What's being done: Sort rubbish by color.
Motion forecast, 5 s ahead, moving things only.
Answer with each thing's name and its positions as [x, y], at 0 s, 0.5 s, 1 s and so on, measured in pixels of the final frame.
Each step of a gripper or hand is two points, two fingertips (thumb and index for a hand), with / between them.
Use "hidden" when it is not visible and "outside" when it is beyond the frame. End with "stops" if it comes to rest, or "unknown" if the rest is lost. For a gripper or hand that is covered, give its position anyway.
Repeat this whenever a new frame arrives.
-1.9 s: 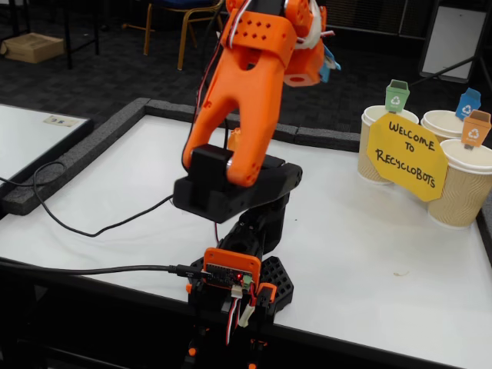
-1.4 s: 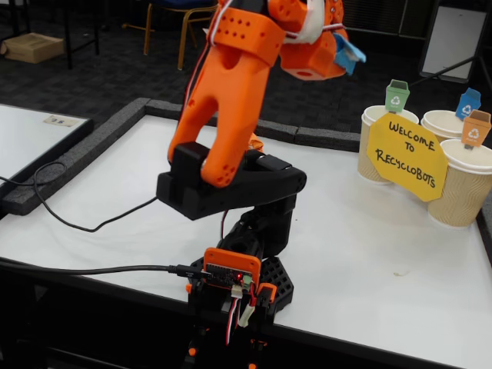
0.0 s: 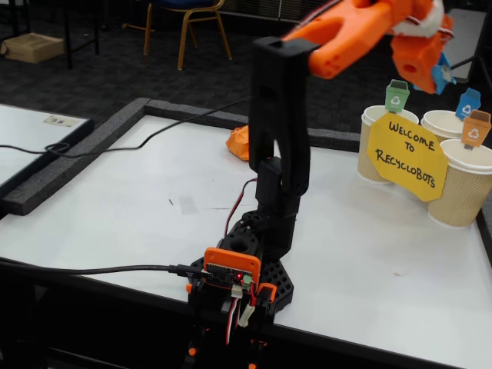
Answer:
crumpled blue paper: [437, 75] [442, 83] [447, 91] [450, 100] [443, 105] hidden hidden hidden hidden hidden hidden
human hand with wristwatch: outside outside [0, 28]/[11, 4] [1, 35]/[18, 12] [2, 39]/[28, 11] [1, 27]/[15, 3] outside outside outside outside outside
gripper: [436, 88]/[437, 86] [455, 97]/[456, 95] [447, 103]/[448, 101] [454, 107]/[454, 104] [454, 111]/[457, 100] [453, 114]/[459, 95] [445, 118]/[447, 114] [422, 92]/[422, 92] [381, 75]/[381, 75] [363, 96]/[363, 96] [329, 90]/[329, 90]

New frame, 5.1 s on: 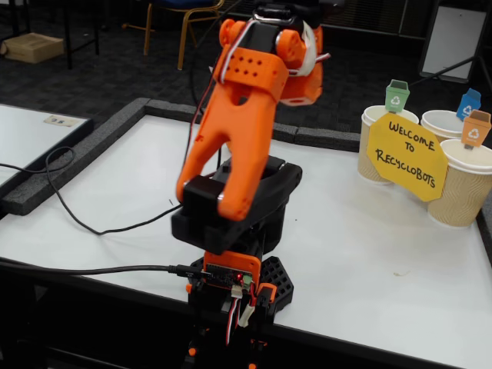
crumpled orange paper: hidden hidden [244, 143] [244, 143] [244, 143] [244, 143] [244, 143] [249, 142] [255, 142] [255, 142] [264, 80]
gripper: [319, 90]/[319, 90] [268, 102]/[268, 102] [251, 101]/[251, 101] [260, 121]/[260, 121] [269, 123]/[269, 123] [262, 133]/[260, 123] [252, 151]/[247, 135] [262, 148]/[258, 136] [264, 145]/[262, 140] [266, 139]/[266, 138] [274, 92]/[274, 92]

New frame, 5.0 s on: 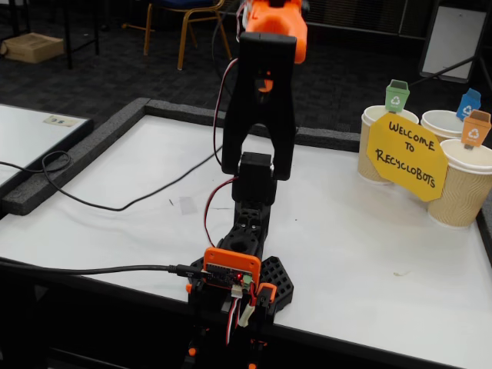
crumpled orange paper: [264, 80] [292, 63] [320, 47] [354, 38] [373, 41] [380, 49] [416, 77] [457, 107] [472, 128] [473, 130] hidden
gripper: [274, 92]/[274, 92] [284, 44]/[284, 44] [318, 33]/[318, 33] [355, 37]/[355, 36] [370, 41]/[370, 40] [378, 49]/[378, 49] [421, 73]/[421, 73] [456, 106]/[456, 106] [473, 120]/[473, 120] [478, 119]/[478, 119] [476, 124]/[476, 124]

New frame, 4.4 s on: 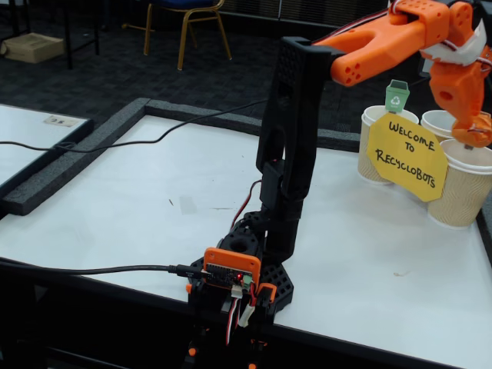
gripper: [474, 120]/[474, 120] [476, 124]/[476, 124] [477, 126]/[486, 113] [465, 129]/[465, 128] [418, 88]/[418, 88] [344, 61]/[344, 61] [318, 62]/[318, 62] [252, 62]/[252, 62] [219, 64]/[219, 64] [218, 66]/[218, 65] [263, 62]/[263, 62]

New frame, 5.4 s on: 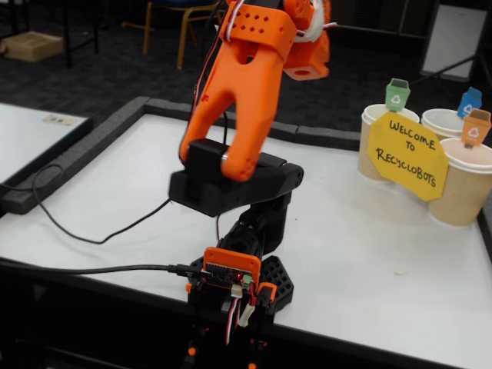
gripper: [332, 74]/[332, 74] [358, 89]/[359, 89] [361, 75]/[361, 75] [360, 68]/[360, 68] [325, 91]/[325, 91] [305, 164]/[305, 164] [297, 172]/[297, 172] [297, 169]/[297, 169] [292, 182]/[292, 181] [287, 196]/[290, 190] [284, 205]/[287, 198]

